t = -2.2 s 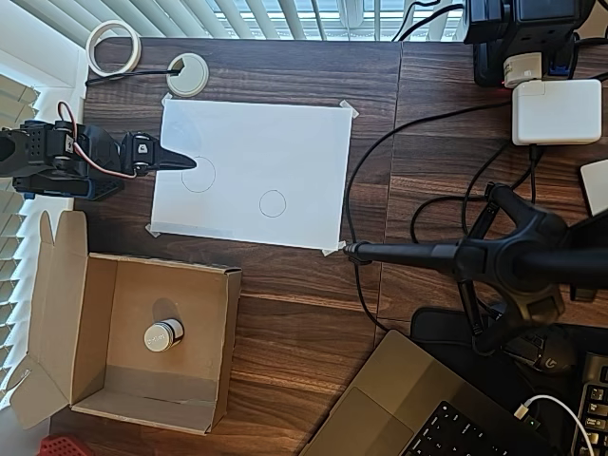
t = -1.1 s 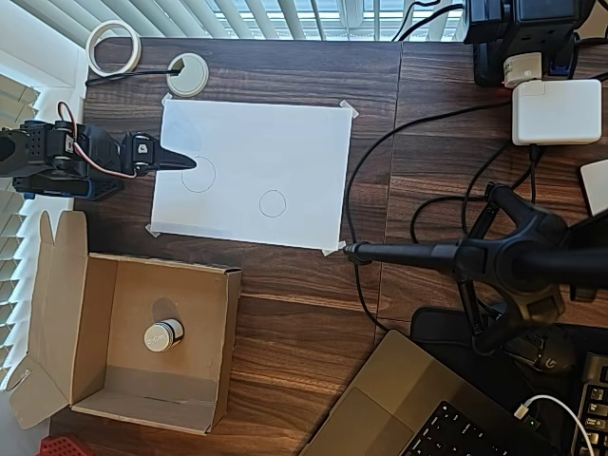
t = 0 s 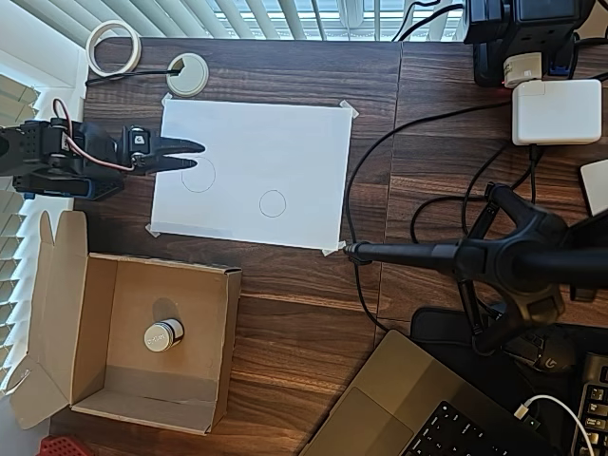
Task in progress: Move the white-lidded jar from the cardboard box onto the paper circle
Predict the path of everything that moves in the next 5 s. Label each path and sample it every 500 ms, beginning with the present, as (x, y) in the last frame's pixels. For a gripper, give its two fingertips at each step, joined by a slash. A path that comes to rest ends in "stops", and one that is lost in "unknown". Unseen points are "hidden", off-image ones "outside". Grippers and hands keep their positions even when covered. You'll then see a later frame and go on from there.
white-lidded jar: (163, 335) (163, 335) (163, 335) (163, 335) (163, 335) (163, 335) (163, 335) (165, 338) (161, 335) (157, 330) (190, 285)
gripper: (199, 164)/(205, 153) (205, 177)/(211, 154) (169, 330)/(195, 308) (148, 386)/(181, 365) (156, 385)/(191, 361) (161, 369)/(193, 347) (168, 354)/(198, 332) (168, 352)/(190, 335) (171, 354)/(193, 338) (154, 363)/(178, 342) (215, 273)/(228, 244)

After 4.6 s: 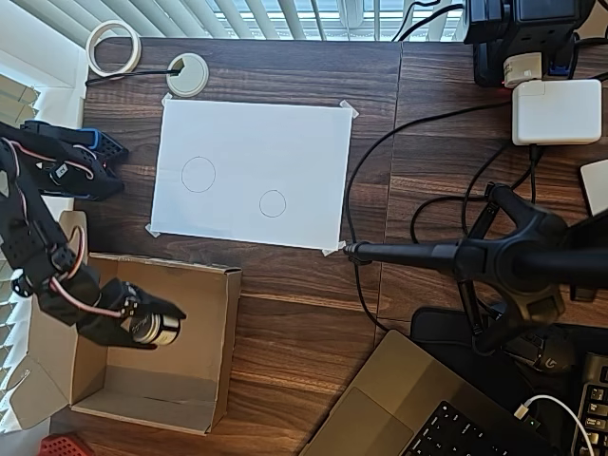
white-lidded jar: (156, 329) (199, 274) (242, 220) (257, 204) (262, 202) (265, 202) stops
gripper: (159, 349)/(183, 327) (226, 255)/(236, 225) (258, 225)/(261, 197) (273, 217)/(276, 189) (277, 216)/(279, 189) (281, 215)/(283, 188) (277, 215)/(278, 189) (279, 218)/(281, 191) (278, 219)/(280, 193) (280, 219)/(282, 184) (292, 228)/(302, 187)

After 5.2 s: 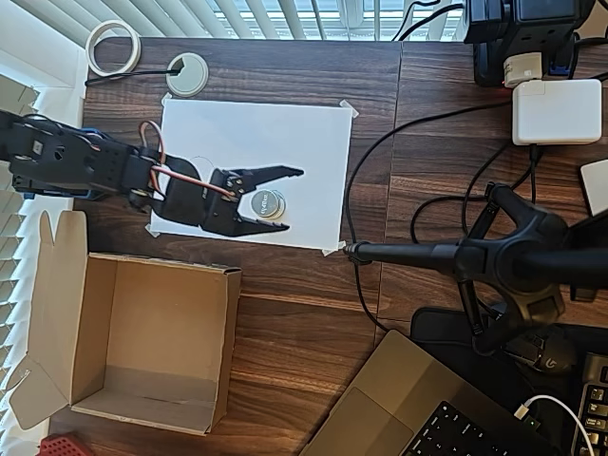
gripper: (289, 223)/(305, 179) (219, 165)/(222, 134) (195, 159)/(198, 153) (186, 165)/(186, 165) (185, 167)/(185, 167) (185, 165)/(185, 165) (185, 166)/(185, 165) (185, 164)/(185, 164) (178, 165)/(178, 165) stops

